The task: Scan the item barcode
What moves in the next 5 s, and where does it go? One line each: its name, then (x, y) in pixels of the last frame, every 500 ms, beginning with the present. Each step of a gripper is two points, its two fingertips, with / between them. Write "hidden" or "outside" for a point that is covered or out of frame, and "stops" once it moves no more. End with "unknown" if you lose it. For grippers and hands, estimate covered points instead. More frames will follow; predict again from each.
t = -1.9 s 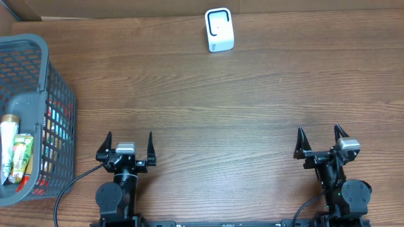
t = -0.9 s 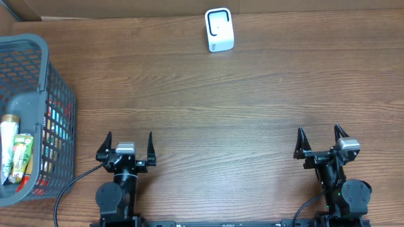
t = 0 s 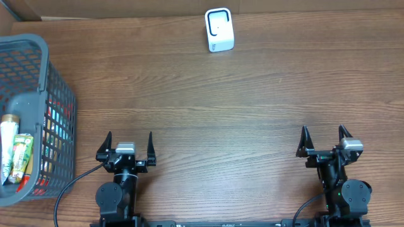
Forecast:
teal wipes packet: (56, 129) (56, 129) (56, 129) hidden hidden (56, 129) (56, 129) (58, 129) (61, 131) (63, 133) (64, 135)
left gripper: (110, 131)/(151, 131) (110, 131)/(151, 131) (106, 132)/(148, 130) (136, 105)/(142, 131) (136, 54)/(133, 82) (46, 63)/(50, 78) (12, 80)/(26, 93) (22, 85)/(39, 99) (28, 88)/(43, 103) (35, 95)/(47, 112) (38, 97)/(48, 115)
right gripper: (304, 125)/(341, 125) (301, 127)/(338, 124) (298, 127)/(334, 123) (300, 99)/(311, 118) (289, 87)/(297, 107) (285, 86)/(295, 106) stops

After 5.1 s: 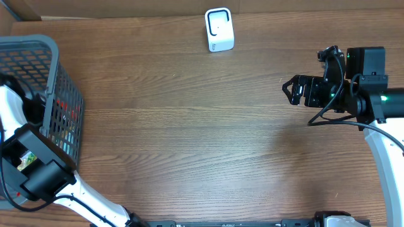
orange spaghetti packet: (49, 146) (49, 146) (49, 146) (49, 146) (49, 146) (49, 146) (48, 146) (41, 134) (28, 104) (36, 81) (96, 92)
teal wipes packet: (64, 135) (64, 135) (64, 135) (64, 135) (64, 135) (63, 137) (63, 139) (66, 141) stops
left gripper: (38, 97)/(49, 115) (36, 86)/(45, 104) (38, 95)/(48, 113) (38, 93)/(49, 108) (38, 85)/(48, 99) (39, 89)/(48, 103) (41, 100)/(49, 114) (34, 91)/(41, 104) (16, 67)/(25, 76) (17, 46)/(29, 43) (83, 61)/(97, 60)

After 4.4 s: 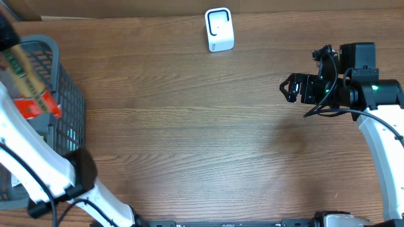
orange spaghetti packet: (24, 79) (84, 90) (145, 101) (193, 110) stops
teal wipes packet: (68, 143) (68, 143) (68, 143) (68, 143) (68, 143) (68, 143) (68, 143) (71, 147) (66, 147) (45, 133) (76, 120)
green and yellow pouch: hidden hidden hidden (34, 159) hidden hidden (34, 159) (34, 159) hidden (43, 158) (43, 158)
white tube with gold cap: (18, 151) (18, 151) (18, 151) (18, 151) (18, 151) (18, 151) (18, 151) hidden (28, 148) stops
left gripper: (4, 43)/(15, 39) (69, 58)/(83, 56) (135, 74)/(151, 73) (170, 79)/(188, 83) (85, 47)/(102, 65) (40, 56)/(58, 74) (35, 89)/(48, 106) (47, 114)/(53, 133) (46, 121)/(53, 131) (29, 113)/(37, 113) (63, 105)/(73, 100)

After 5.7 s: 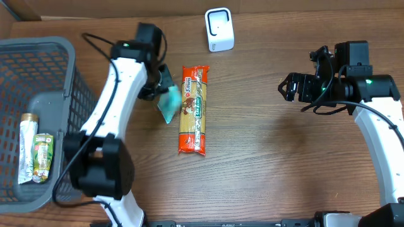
green and yellow pouch: (43, 158) (43, 158) (43, 158) (43, 158) (44, 158) (44, 158) (44, 158) (45, 157) (42, 142) (44, 89) (116, 87)
left gripper: (161, 93)/(172, 86) (139, 48)/(148, 67) (32, 80)/(48, 95) (39, 107)/(56, 121) (43, 119)/(56, 126) (46, 130)/(57, 131) (46, 134)/(56, 133) (46, 136)/(55, 134) (41, 125)/(50, 122) (37, 77)/(45, 76) (86, 52)/(89, 65)

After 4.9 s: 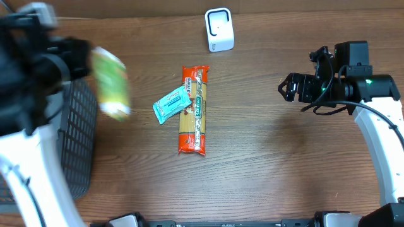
teal wipes packet: (172, 105) (168, 100) (164, 96) (162, 93) stops
green and yellow pouch: (111, 83) (134, 102) (157, 121) (170, 132) stops
white tube with gold cap: hidden hidden hidden (30, 149) (30, 149) hidden (30, 149) (24, 118) (18, 79) (131, 57) (223, 93)
left gripper: (92, 53)/(93, 64) (63, 50)/(70, 65) (33, 47)/(47, 66) (21, 59)/(37, 79) (34, 93)/(48, 109) (34, 120)/(48, 130) (31, 130)/(47, 136) (21, 107)/(36, 107) (9, 77)/(23, 71) (129, 43)/(131, 62) (215, 86)/(230, 84)

